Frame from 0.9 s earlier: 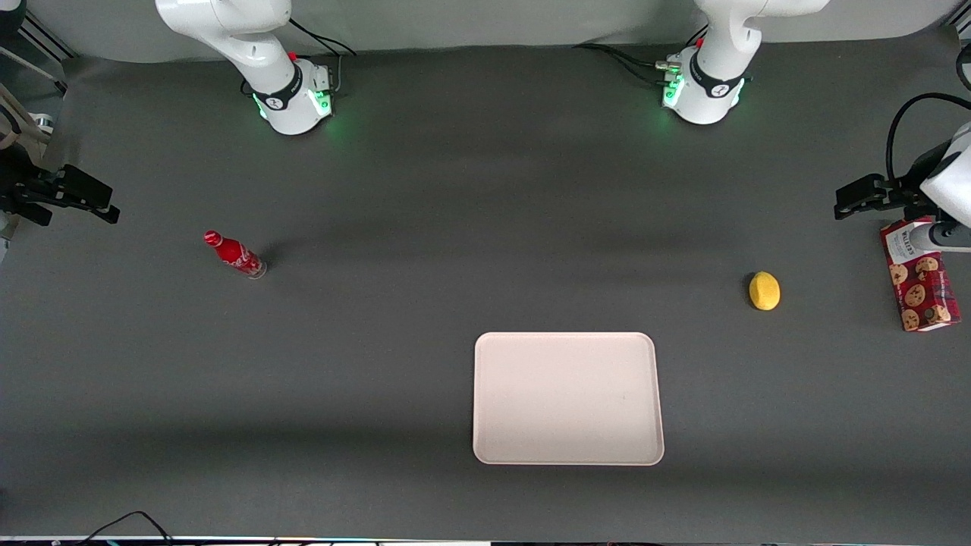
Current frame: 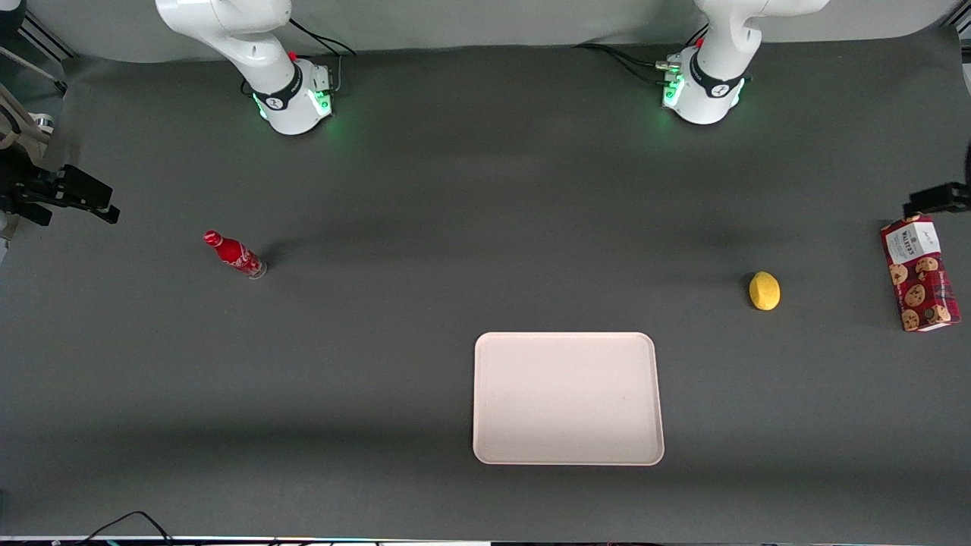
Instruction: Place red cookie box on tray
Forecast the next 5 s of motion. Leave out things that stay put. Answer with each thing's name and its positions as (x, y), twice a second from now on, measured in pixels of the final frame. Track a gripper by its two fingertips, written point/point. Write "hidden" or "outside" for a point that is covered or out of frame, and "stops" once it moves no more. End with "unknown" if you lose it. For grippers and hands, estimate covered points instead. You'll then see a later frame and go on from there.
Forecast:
red cookie box: (919, 275) (919, 275) (919, 275) (919, 275) (919, 273) (942, 281) (967, 271) (827, 296) (692, 348) (662, 367) (645, 378)
gripper: (905, 212)/(969, 210) (899, 282)/(954, 287) (911, 280)/(959, 292) (923, 264)/(968, 279) (904, 276)/(921, 279) (930, 285)/(935, 286) outside (826, 303)/(833, 303) (683, 352)/(689, 353) (653, 377)/(658, 377) (641, 381)/(646, 381)

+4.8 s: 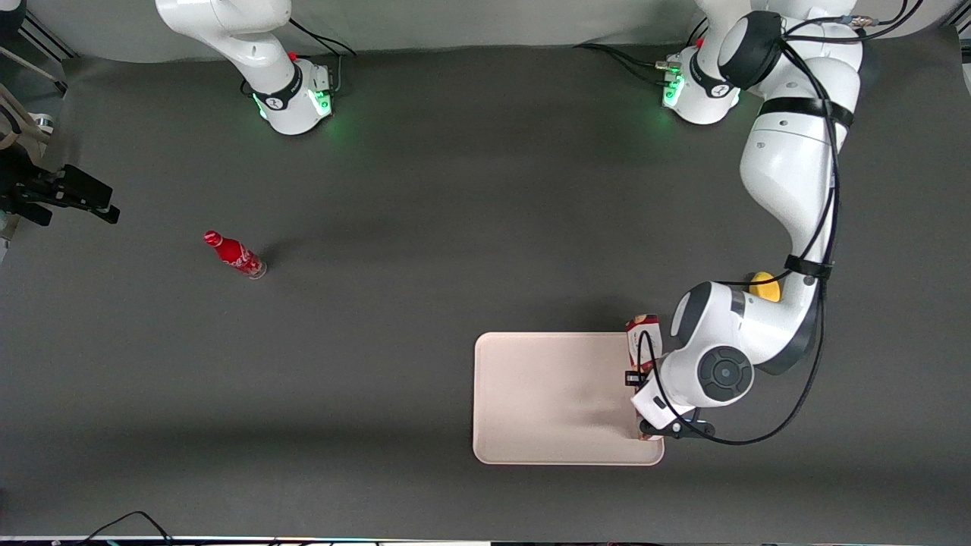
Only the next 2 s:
gripper: (645, 381)/(649, 382) (633, 383)/(659, 385) (665, 366)/(715, 365) (775, 254)/(839, 254) (795, 195)/(856, 195)

